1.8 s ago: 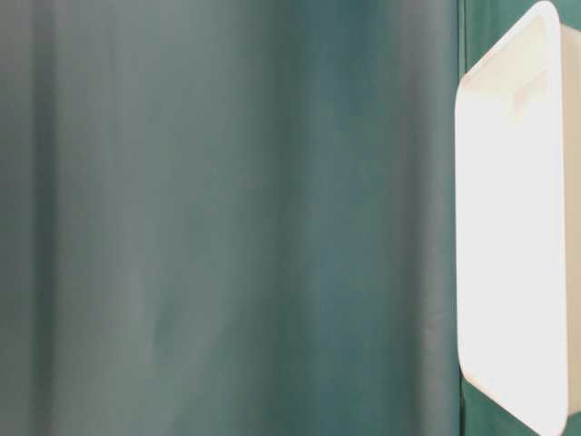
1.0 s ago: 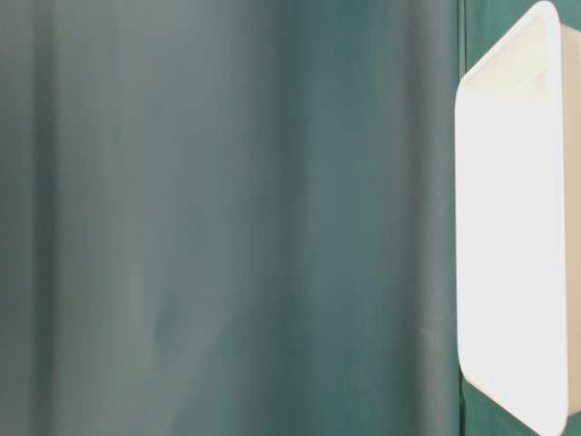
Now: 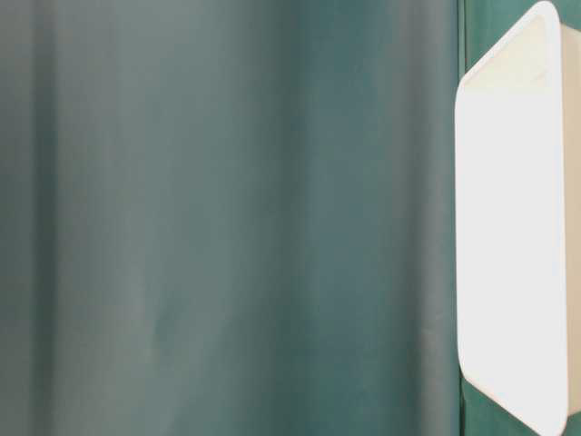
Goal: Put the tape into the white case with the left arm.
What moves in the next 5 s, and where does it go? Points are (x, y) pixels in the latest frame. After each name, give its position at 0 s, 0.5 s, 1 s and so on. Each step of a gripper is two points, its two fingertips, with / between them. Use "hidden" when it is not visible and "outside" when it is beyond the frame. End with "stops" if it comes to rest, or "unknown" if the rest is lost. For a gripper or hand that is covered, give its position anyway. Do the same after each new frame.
robot's left gripper: outside outside (354, 432)/outside (416, 405)/outside (494, 383)/outside (571, 320)/outside outside outside outside outside (525, 285)/(545, 297)

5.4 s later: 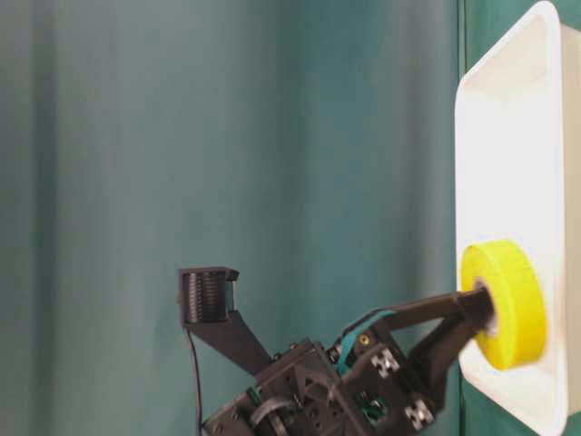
yellow tape roll: (504, 304) (456, 322) (477, 321) (498, 321) (516, 321) stops
robot's left gripper: (473, 292)/(484, 292) (431, 315)/(441, 314) (449, 329)/(459, 325) (433, 329)/(465, 316) (433, 333)/(467, 321) (403, 357)/(442, 368) (387, 421)/outside outside (416, 376)/outside (474, 253)/(547, 289) (542, 169)/outside

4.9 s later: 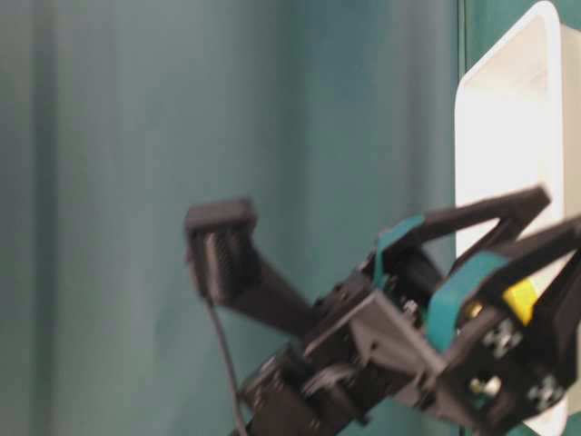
white tape roll: hidden hidden hidden hidden hidden hidden (502, 221) (481, 317) (479, 334) (516, 330) (545, 327)
robot's left gripper: (528, 185)/outside outside outside outside outside (573, 126)/outside (501, 202)/(517, 204) (481, 311)/(495, 317) (478, 326)/(493, 332) (476, 320)/(522, 340) (461, 335)/(507, 358)

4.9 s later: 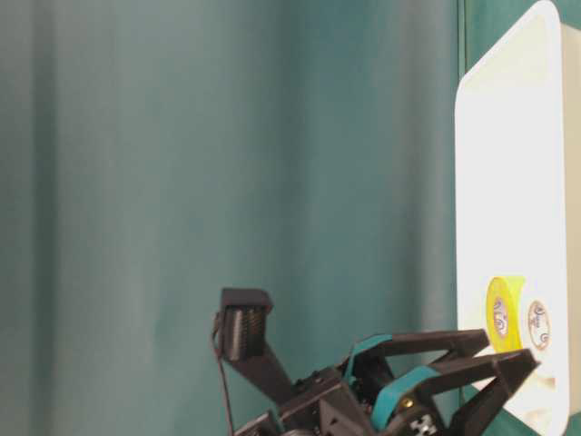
robot's left gripper: (474, 330)/(522, 353) (421, 384)/(466, 427) (397, 432)/outside outside outside (419, 299)/(465, 353) (484, 179)/(550, 194) (541, 56)/outside outside outside outside

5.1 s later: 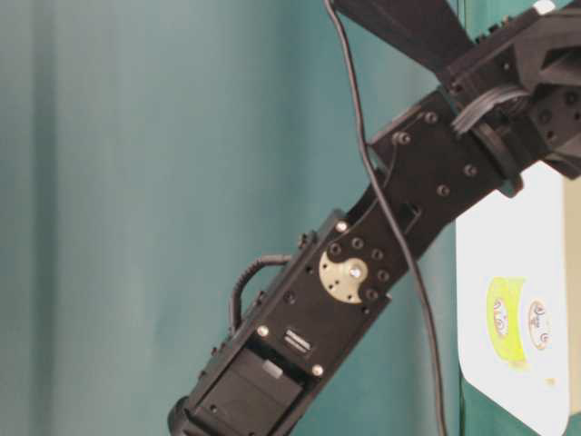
teal tape roll: hidden hidden hidden hidden hidden (483, 98) (478, 119) (523, 115) (548, 106) stops
robot's left gripper: outside outside outside outside (514, 53)/(531, 43) (446, 102)/(457, 94) (439, 119)/(450, 112) (458, 123)/(496, 103) (450, 121)/(490, 99) (403, 154)/(441, 146) (340, 250)/(373, 264)

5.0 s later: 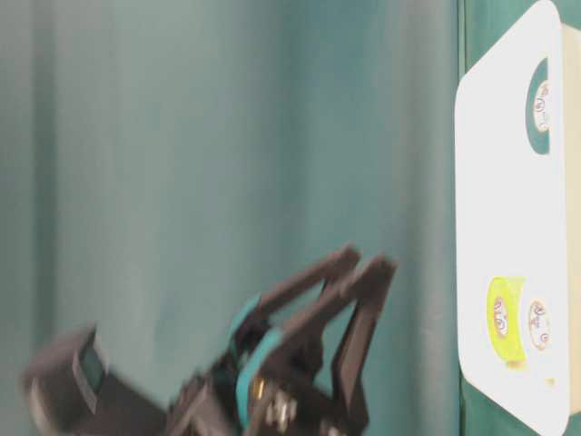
robot's left gripper: (340, 248)/(373, 262) (334, 355)/(364, 403) outside outside outside outside outside outside outside outside outside

